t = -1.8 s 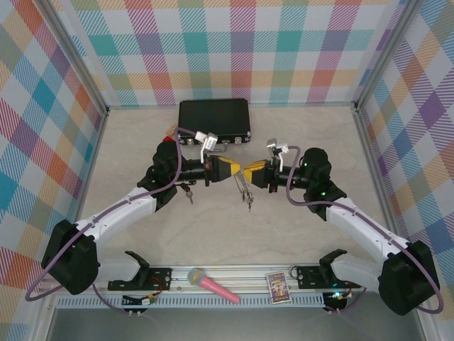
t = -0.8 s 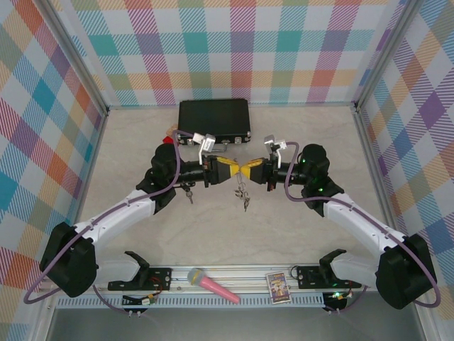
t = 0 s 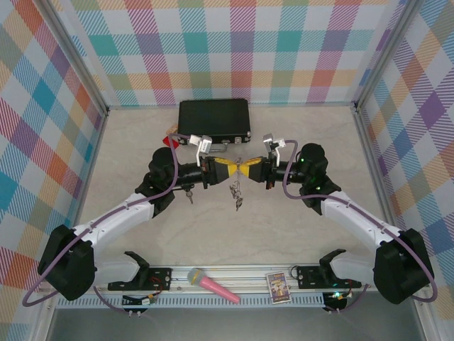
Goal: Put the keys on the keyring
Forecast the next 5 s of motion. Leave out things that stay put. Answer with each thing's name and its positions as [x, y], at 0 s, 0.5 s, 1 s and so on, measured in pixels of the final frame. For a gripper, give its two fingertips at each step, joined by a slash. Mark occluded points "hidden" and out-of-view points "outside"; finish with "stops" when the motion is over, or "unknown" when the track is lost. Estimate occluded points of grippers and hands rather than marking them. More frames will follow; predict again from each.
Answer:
large metal keyring with keys: [238, 183] [238, 183] [238, 183] [239, 184] [240, 184] [234, 179] [223, 181] [203, 185] [193, 188] [185, 190] [203, 194]
key with black tag: [187, 191] [187, 191] [187, 191] [187, 191] [187, 191] [187, 191] [187, 191] [187, 191] [188, 191] [189, 191] [219, 195]
robot's left gripper: [235, 165]/[236, 167] [237, 166]/[237, 167] [238, 167]/[238, 167] [238, 169]/[238, 169] [237, 169]/[237, 170] [233, 165]/[233, 165] [218, 165]/[218, 165] [197, 170]/[197, 170] [177, 173]/[177, 173] [174, 177]/[174, 177] [185, 176]/[186, 176]
robot's right gripper: [241, 167]/[241, 167] [240, 168]/[241, 168] [241, 168]/[241, 168] [243, 168]/[247, 162] [254, 164]/[269, 155] [259, 165]/[278, 160] [251, 172]/[264, 170] [213, 171]/[217, 172] [182, 186]/[185, 186] [178, 192]/[182, 193] [216, 192]/[220, 192]

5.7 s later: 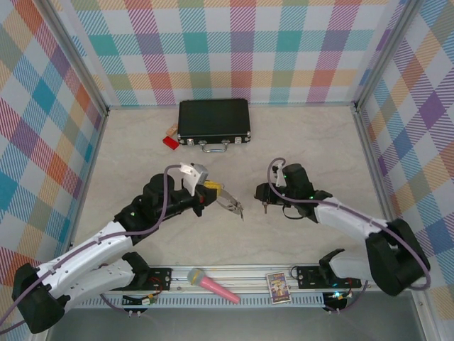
large metal keyring with keys: [228, 200] [224, 197] [232, 198] [237, 191] [240, 191] [241, 193] [237, 195] stops
robot's left gripper: [220, 187]/[220, 187] [223, 184]/[223, 184] [231, 186]/[232, 187] [235, 179]/[235, 179] [237, 177]/[237, 177] [238, 177]/[238, 177] [238, 178]/[238, 178] [235, 175]/[237, 178] [232, 172]/[234, 174] [235, 174]/[237, 176] [237, 175]/[237, 176]
robot's right gripper: [256, 192]/[262, 193] [266, 186]/[275, 186] [264, 187]/[273, 184] [256, 179]/[259, 175] [246, 176]/[248, 173] [241, 179]/[243, 176] stops

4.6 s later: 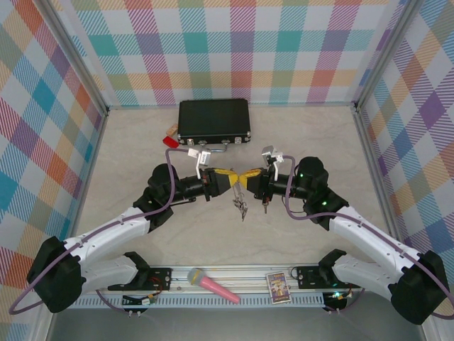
robot's left gripper: [235, 174]/[237, 176] [237, 175]/[237, 176] [237, 176]/[238, 177] [237, 177]/[237, 177] [236, 178]/[236, 178] [235, 179]/[235, 179] [234, 180]/[234, 180] [235, 182]/[235, 182] stops
robot's right gripper: [240, 177]/[240, 177] [240, 177]/[240, 177] [240, 177]/[240, 177] [240, 177]/[240, 177] [240, 178]/[240, 178] [240, 180]/[240, 179] [246, 177]/[249, 173] [242, 183]/[244, 180] [237, 184]/[237, 184] stops

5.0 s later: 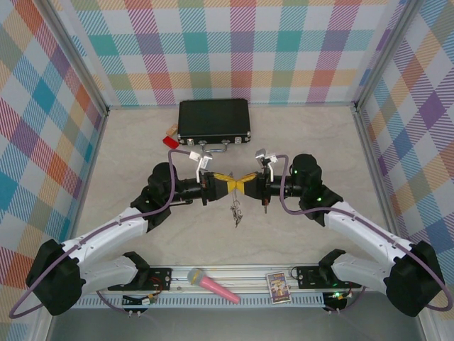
robot's right gripper: [237, 183]/[237, 183] [238, 182]/[238, 182] [239, 181]/[239, 181] [239, 181]/[239, 181] [239, 181]/[239, 181] [242, 181]/[245, 176] [250, 182]/[257, 176] [258, 196]/[266, 194] [261, 199]/[267, 198] stops

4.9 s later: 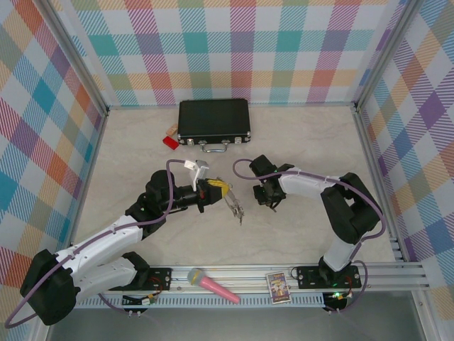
key with black tag: [268, 203] [268, 203] [268, 203] [268, 204] [269, 204] hidden [261, 185] [258, 183] [257, 183] [254, 187] [247, 191]
robot's right gripper: [263, 199]/[267, 198] [263, 199]/[269, 198] [262, 198]/[267, 196] [264, 202]/[268, 201] [266, 202]/[268, 202] [269, 197]/[269, 197] [263, 183]/[263, 183] [258, 182]/[258, 182] [257, 182]/[257, 182] [255, 185]/[255, 184] [254, 180]/[254, 180]

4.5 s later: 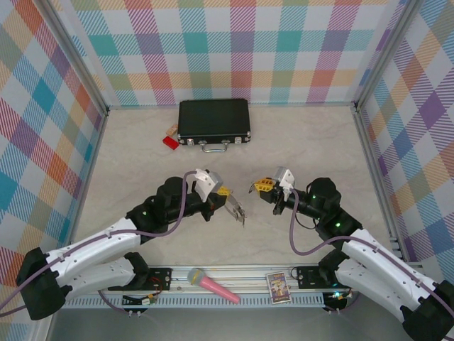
large metal keyring with keys: [233, 204] [229, 204] [225, 203] stops
key with black tag: [254, 187] [247, 191] [240, 196] [234, 199] [231, 198] [228, 197] stops
robot's left gripper: [229, 192]/[229, 192] [223, 192]/[223, 192] [218, 194]/[218, 194] stops
robot's right gripper: [255, 185]/[255, 184] [254, 180]/[254, 179] [248, 185]/[248, 184] [236, 196]/[236, 196] [233, 195]/[233, 195] [230, 195]/[230, 195] stops

